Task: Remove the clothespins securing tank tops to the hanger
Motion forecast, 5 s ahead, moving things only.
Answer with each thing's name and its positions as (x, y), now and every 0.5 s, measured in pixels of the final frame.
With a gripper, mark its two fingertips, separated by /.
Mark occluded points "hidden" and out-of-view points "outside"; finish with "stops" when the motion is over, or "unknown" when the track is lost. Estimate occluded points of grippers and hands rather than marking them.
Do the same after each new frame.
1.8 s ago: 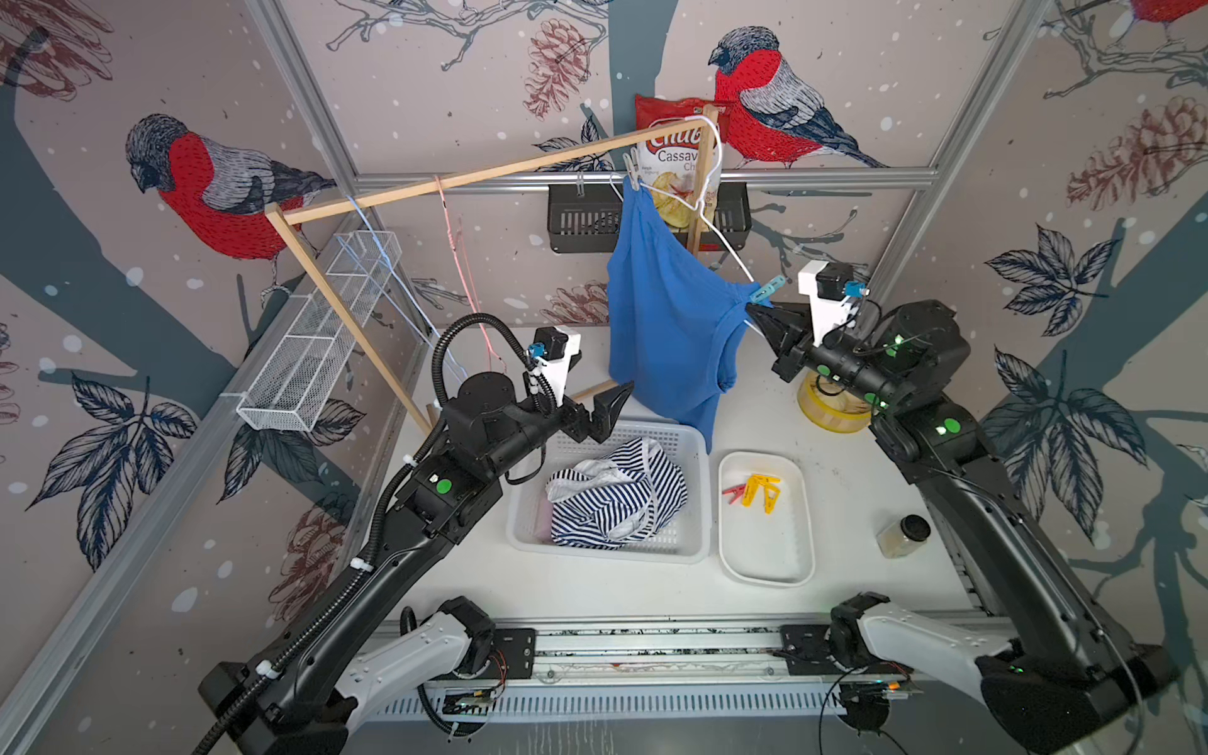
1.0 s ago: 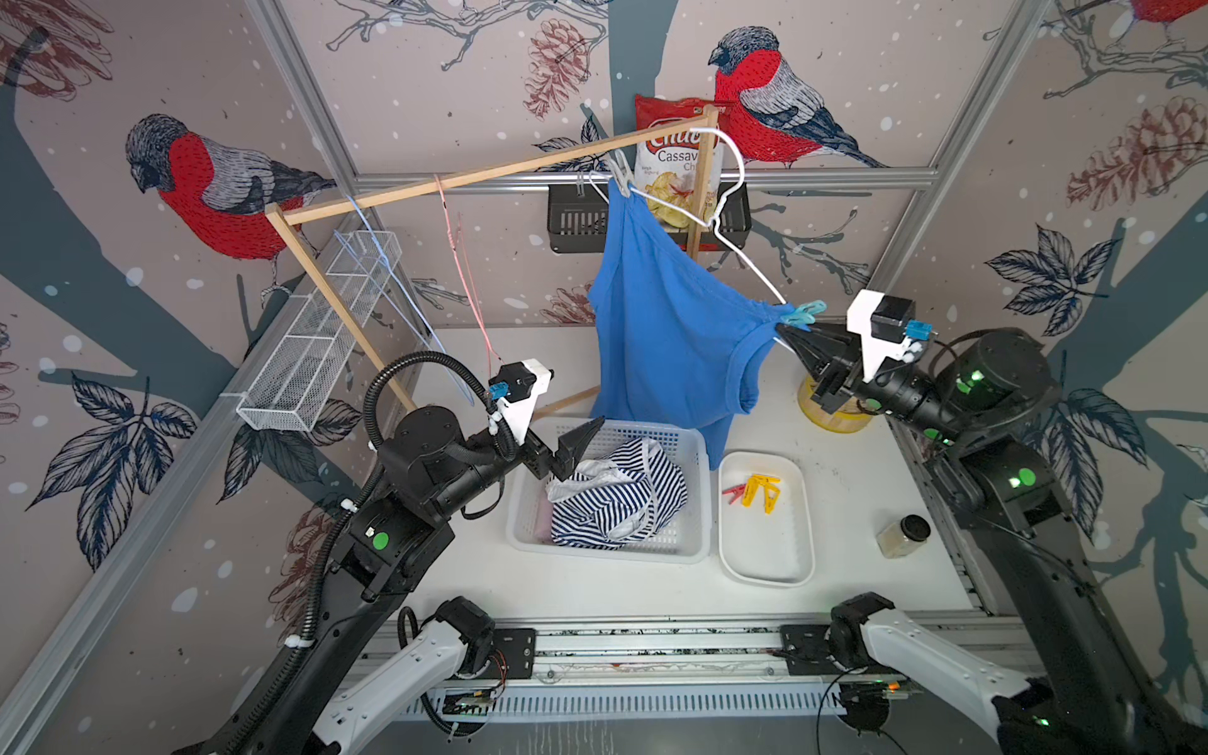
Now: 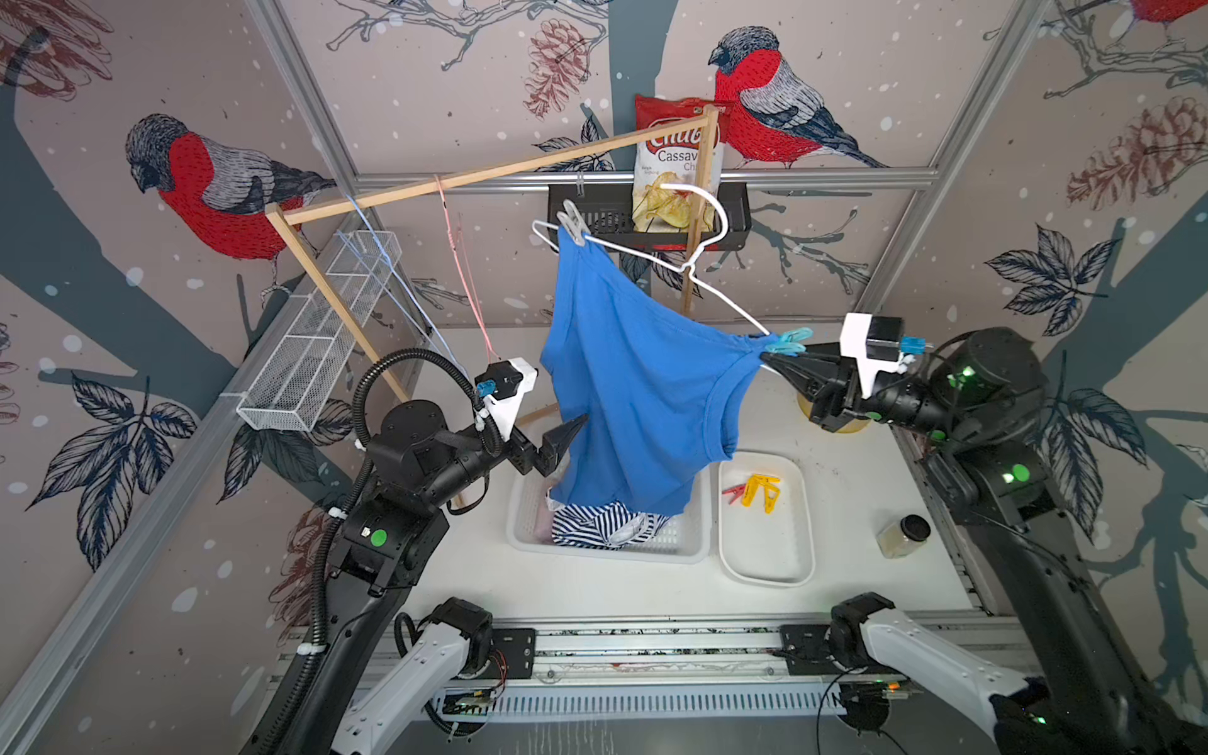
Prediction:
blue tank top: (644, 381) (666, 427) (659, 440) (661, 442) (659, 444) (647, 451) stops
white hanger: (679, 287) (698, 334) (693, 364) (691, 362) (687, 359) (663, 377) (664, 375) (659, 357) (655, 360) (656, 369) (661, 372)
teal clothespin: (789, 342) (804, 370) (804, 391) (804, 391) (797, 387) (774, 396) (771, 384) (757, 357) (749, 351) (754, 357) (761, 362)
grey clothespin: (574, 223) (610, 291) (589, 334) (583, 336) (585, 336) (549, 365) (548, 380) (550, 370) (549, 375) (547, 385) (547, 385)
robot's left gripper: (539, 372)/(585, 415) (526, 383)/(569, 433) (528, 329)/(571, 393) (560, 330)/(576, 398) (562, 350)/(564, 406) (561, 350)/(563, 400) (559, 404)/(560, 409) (559, 353)/(560, 356) (557, 397)/(558, 401) stops
robot's right gripper: (764, 352)/(765, 348) (783, 383)/(784, 380) (782, 405)/(782, 401) (782, 408)/(781, 405) (775, 409)/(774, 405) (752, 422)/(750, 418) (750, 444)/(739, 398) (783, 363)/(787, 307) (796, 389)/(787, 332) (790, 390)/(772, 333) (767, 372)/(752, 332)

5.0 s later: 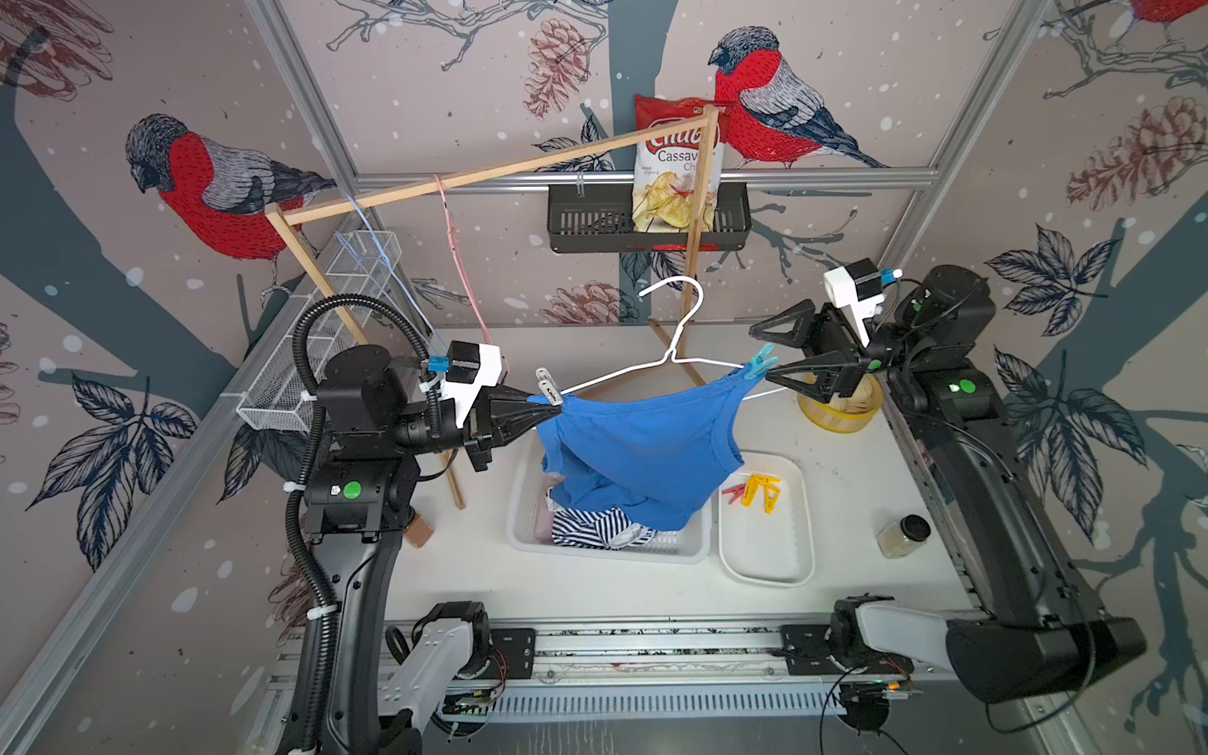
teal clothespin: (761, 362) (751, 374) (768, 357) (777, 366) (776, 412) (775, 458) (771, 487) (764, 491) stops
robot's right gripper: (767, 372)/(752, 332) (751, 354)/(750, 351) (763, 333)/(763, 328) (808, 359)/(811, 357) (799, 397)/(802, 396) (772, 453)/(774, 454) (765, 478)/(768, 479) (752, 456)/(775, 463) (802, 384)/(832, 372) (749, 364)/(770, 328) (742, 408)/(751, 378)

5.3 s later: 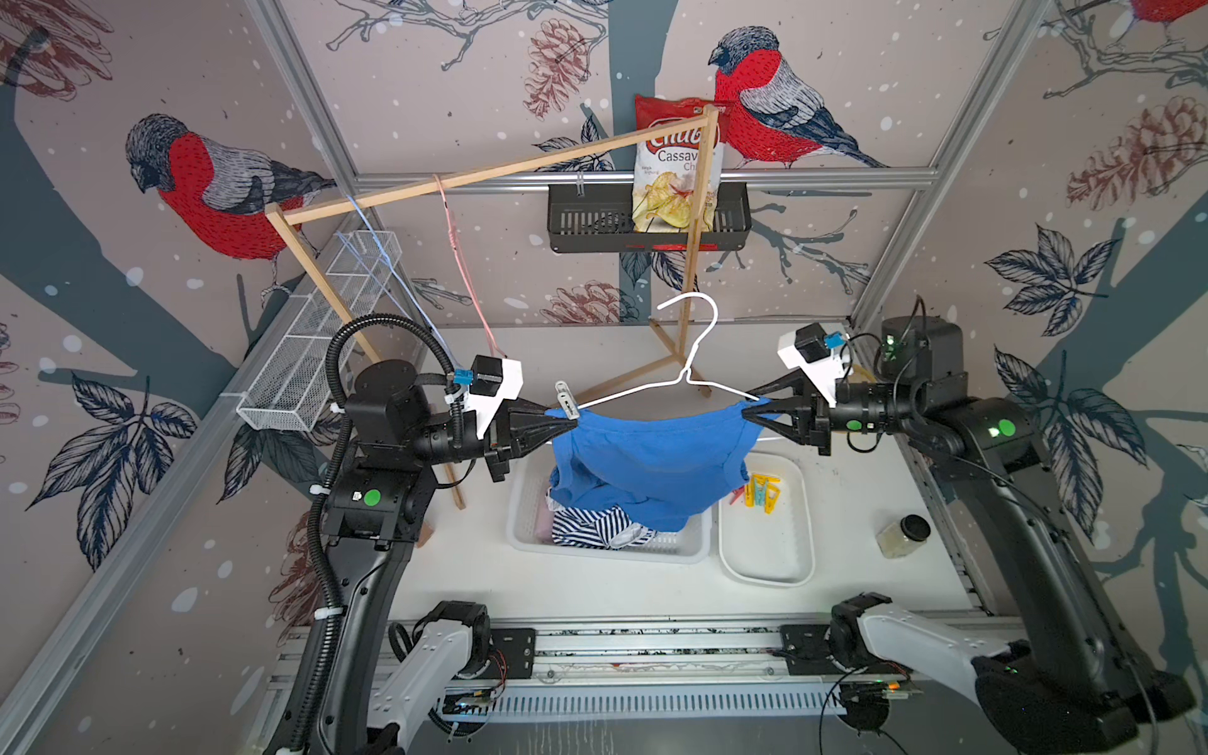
blue tank top: (651, 461) (656, 459) (660, 460) (658, 468) (653, 477) (648, 480) (642, 483) (639, 491) stops
white hanger: (672, 385) (678, 381) (683, 385) (682, 400) (671, 418) (663, 424) (657, 424) (651, 426) (647, 442) (644, 464) (644, 464)
grey clothespin: (566, 400) (581, 374) (592, 364) (588, 380) (573, 405) (565, 421) (561, 420) (529, 369) (529, 364) (549, 381) (585, 393)
robot's left gripper: (574, 417)/(574, 421) (564, 376)/(579, 445) (553, 363)/(564, 440) (556, 369)/(560, 446) (564, 370)/(563, 442) (570, 398)/(568, 424) (568, 406)/(568, 412) (504, 324)/(508, 329) (528, 332)/(531, 336) (541, 355)/(544, 359) (579, 363)/(581, 368)
robot's right gripper: (743, 412)/(746, 398) (754, 421)/(754, 418) (757, 431)/(758, 427) (756, 433)/(757, 430) (744, 455)/(744, 451) (735, 449)/(735, 445) (733, 450)/(733, 446) (717, 464)/(718, 460) (694, 470)/(694, 467) (691, 474)/(706, 453) (719, 436)/(741, 409)

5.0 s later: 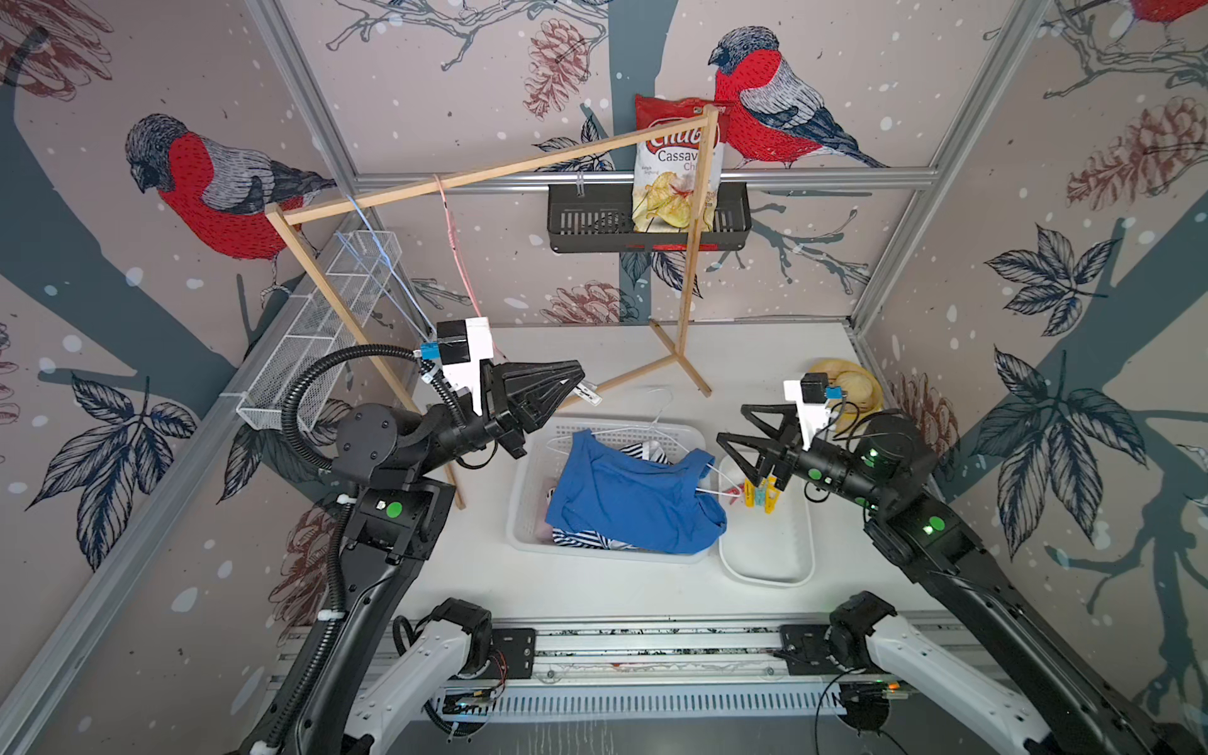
grey clothespin: (585, 393) (626, 392) (662, 398) (680, 414) (685, 413) (707, 409) (755, 422) (768, 471) (758, 494) stops
robot's left gripper: (579, 363)/(581, 368) (623, 365)/(624, 368) (656, 370)/(658, 374) (679, 390)/(680, 394) (690, 392)/(691, 396) (680, 362)/(693, 424) (653, 364)/(681, 420) (641, 405)/(682, 426) (635, 412)/(668, 423) (645, 416)/(665, 423) (656, 414)/(658, 415)
robot's right gripper: (719, 436)/(741, 409) (694, 435)/(699, 398) (678, 440)/(682, 399) (686, 432)/(691, 390) (687, 428)/(686, 414) (695, 427)/(695, 420) (771, 427)/(775, 428) (769, 485)/(774, 488) (759, 497)/(768, 503) (746, 482)/(767, 493) (750, 467)/(770, 478)

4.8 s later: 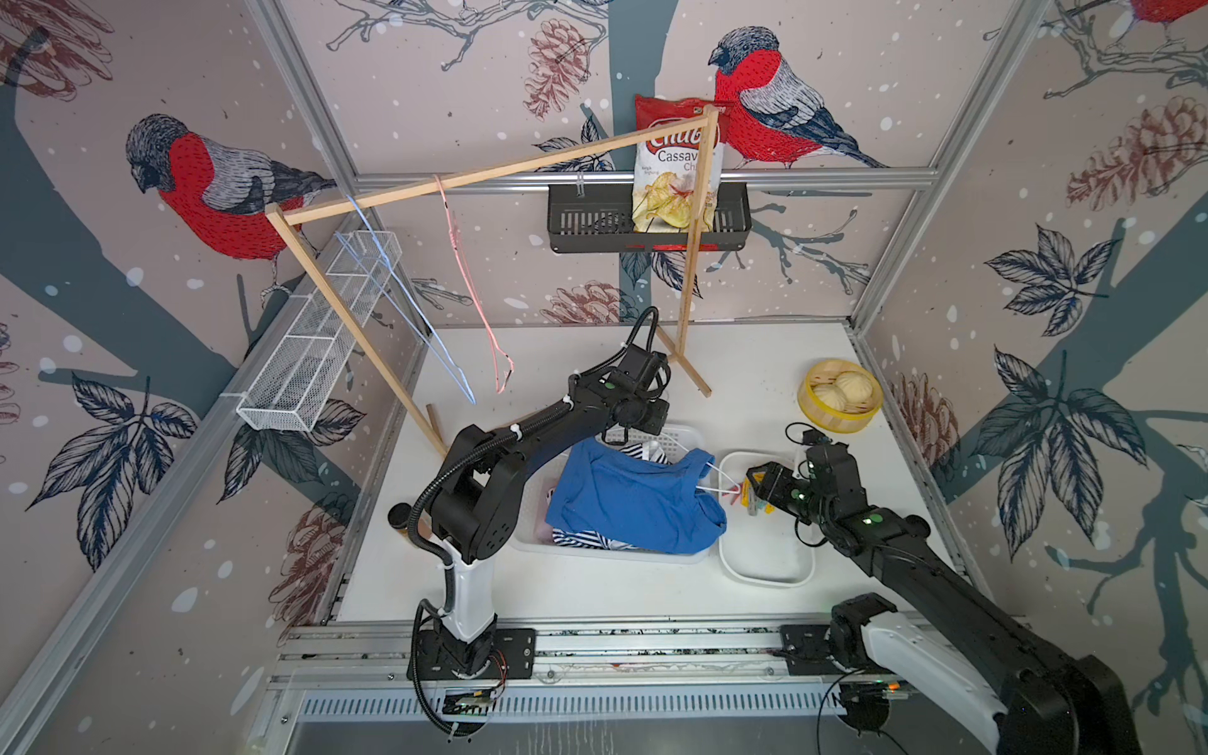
blue tank top: (636, 498) (636, 498) (640, 487) (627, 452) (625, 440) (625, 440) (666, 444) (653, 451) (640, 459) (630, 467) (621, 477)
white hanger: (644, 461) (645, 454) (647, 413) (625, 366) (623, 345) (619, 347) (613, 353) (609, 354) (604, 355) (596, 356) (603, 364)
robot's left gripper: (654, 415)/(661, 417) (656, 408)/(658, 409) (652, 365)/(655, 366) (622, 326)/(625, 327) (621, 309)/(624, 310) (618, 312)/(622, 312) (614, 319)/(618, 319) (609, 301)/(613, 301) (605, 308)/(609, 309) (585, 312)/(589, 313) (605, 322)/(608, 323)
robot's right gripper: (749, 472)/(769, 483) (750, 457)/(769, 468) (747, 423)/(764, 421) (710, 449)/(722, 426) (687, 412)/(710, 398) (696, 398)/(698, 397) (780, 406)/(781, 405) (738, 434)/(739, 433) (676, 428)/(687, 422) (772, 426)/(786, 413) (716, 377)/(737, 357)

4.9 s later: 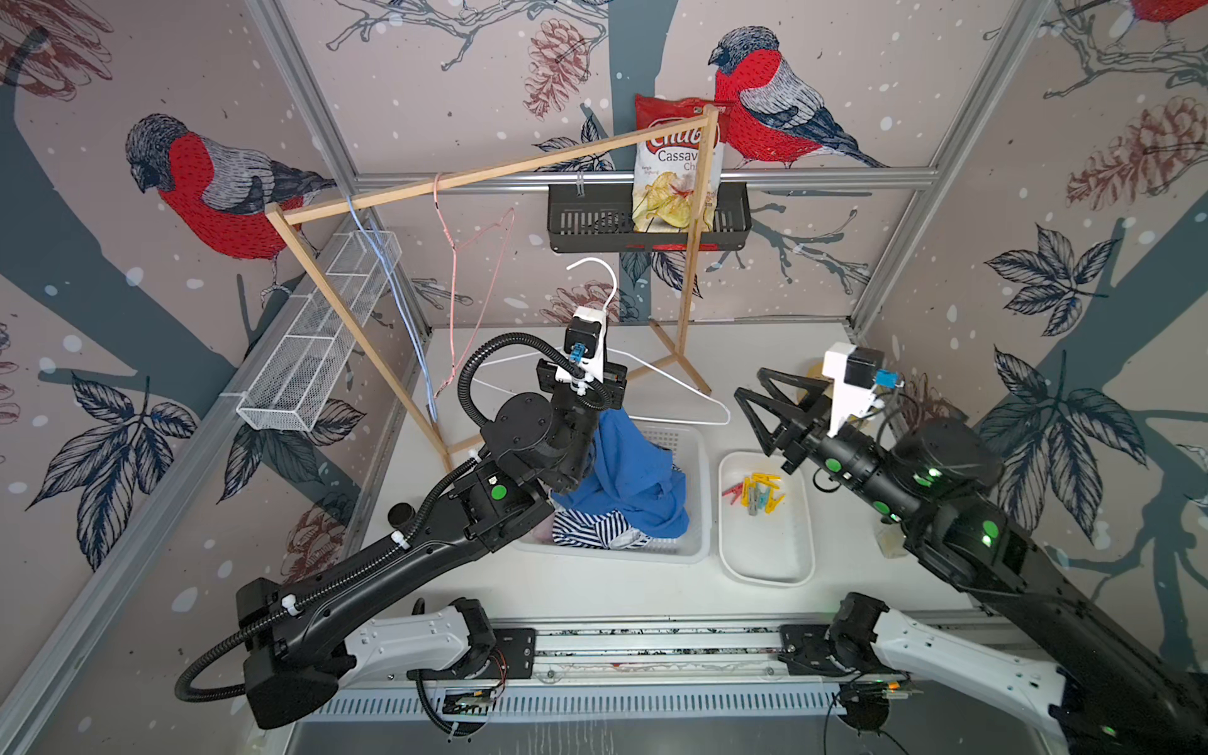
white hanger: (600, 362) (613, 370) (636, 374) (651, 374) (661, 376) (661, 376) (678, 413) (675, 350) (673, 286) (655, 254) (628, 243)
robot's left gripper: (600, 319)/(603, 320) (619, 327)/(622, 329) (644, 330)/(647, 332) (596, 318)/(665, 350) (606, 368)/(656, 400) (636, 371)/(639, 373) (556, 351)/(559, 351) (566, 380)/(569, 381) (619, 442)/(621, 443) (607, 468)/(643, 486) (573, 448)/(624, 464)
robot's right gripper: (736, 389)/(757, 371) (658, 379)/(673, 356) (661, 389)/(662, 387) (678, 389)/(679, 387) (685, 393)/(686, 391) (685, 396)/(687, 393) (707, 432)/(709, 430) (752, 421)/(754, 419) (718, 334)/(720, 332) (661, 263)/(663, 262) (624, 257)/(627, 256)

